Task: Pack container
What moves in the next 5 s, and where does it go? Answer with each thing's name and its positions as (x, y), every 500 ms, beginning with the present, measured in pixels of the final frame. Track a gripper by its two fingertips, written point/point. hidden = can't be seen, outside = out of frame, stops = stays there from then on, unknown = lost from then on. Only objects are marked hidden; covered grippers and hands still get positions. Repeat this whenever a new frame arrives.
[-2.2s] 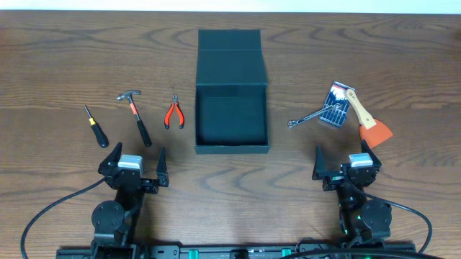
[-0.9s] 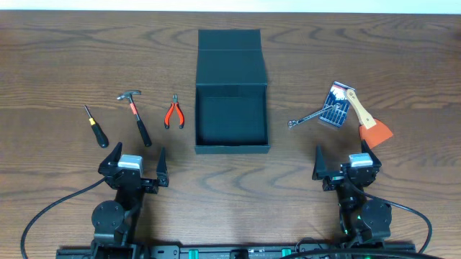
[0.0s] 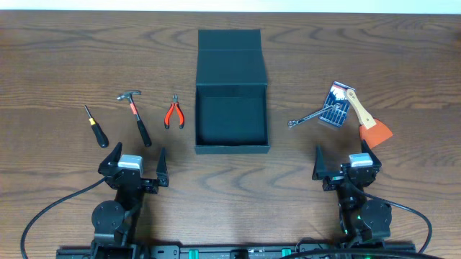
right gripper: (318, 146)/(363, 141) (318, 146)/(363, 141) (318, 146)/(363, 141) (318, 146)/(363, 141) (318, 146)/(363, 141) (320, 141)/(362, 141) (322, 135)/(362, 141) (344, 119)/(382, 122) (356, 115)/(390, 111) (355, 120)/(384, 113) (353, 122)/(377, 113)

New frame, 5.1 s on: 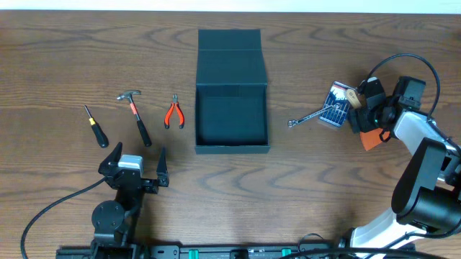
orange scraper with wooden handle: (367, 122) (367, 122) (368, 122) (369, 120) (371, 113) (374, 99) (372, 93) (326, 89) (257, 93) (226, 115) (223, 121)
right gripper: (353, 122)/(376, 113) (357, 121)/(373, 114) (360, 120)/(372, 115) (362, 118)/(372, 115) (366, 112)/(375, 110) (373, 99)/(381, 100) (374, 94)/(380, 97) (332, 84)/(339, 90) (265, 81)/(273, 90) (236, 100)/(245, 107) (235, 105)/(243, 113)

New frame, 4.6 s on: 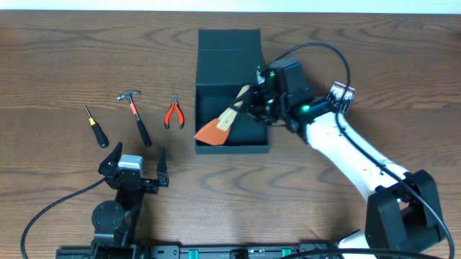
right gripper: (232, 104)/(241, 111) (236, 106)/(243, 114) (238, 110)/(246, 119) (232, 94)/(252, 117) (259, 93)/(283, 120) (287, 93)/(315, 122) (298, 95)/(327, 127) (288, 99)/(316, 127) (292, 102)/(312, 123) (295, 104)/(310, 120) (297, 106)/(307, 117)

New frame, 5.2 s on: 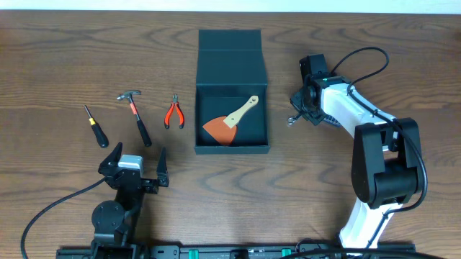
small silver wrench: (311, 108) (311, 104) hidden hidden hidden hidden (299, 88) stops
right gripper: (299, 108)/(306, 116) (299, 105)/(305, 112) (285, 102)/(291, 106) (262, 98)/(268, 102) (265, 89)/(291, 85) (276, 85)/(305, 79) (280, 88)/(305, 80) (282, 90)/(304, 81) (281, 88)/(300, 79) (284, 87)/(297, 81) (287, 86)/(296, 82)

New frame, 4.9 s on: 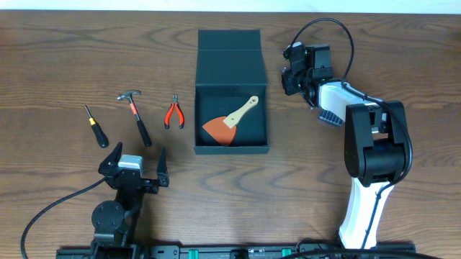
small silver wrench: (298, 89) (295, 90) (292, 91) (291, 92) (295, 82) (295, 66) (252, 87) (232, 112) (233, 124) (238, 133) (237, 145)
right gripper: (287, 86)/(296, 82) (287, 85)/(295, 82) (286, 82)/(294, 81) (285, 81)/(293, 80) (290, 71)/(297, 70) (291, 57)/(298, 55) (246, 85)/(251, 80) (230, 115)/(232, 109) (230, 127)/(233, 120) (232, 135)/(234, 129) (225, 133)/(232, 117)

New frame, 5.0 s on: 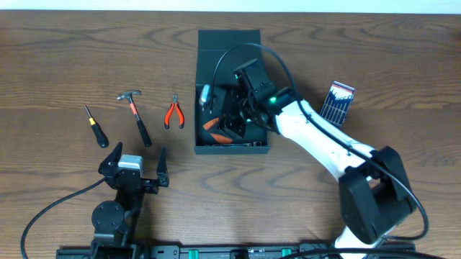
blue precision screwdriver pack: (337, 105) (337, 105) (337, 105) (337, 105) (337, 105) (337, 105) (337, 106) (336, 106) (333, 99) (319, 78) (298, 62)
right gripper: (225, 133)/(232, 117) (273, 76)/(304, 70) (312, 72)/(348, 86) (317, 88)/(355, 117) (317, 90)/(353, 117) (318, 92)/(351, 117) (320, 95)/(348, 116) (321, 96)/(347, 115) (319, 91)/(345, 111) (307, 71)/(332, 87) (287, 58)/(311, 66)

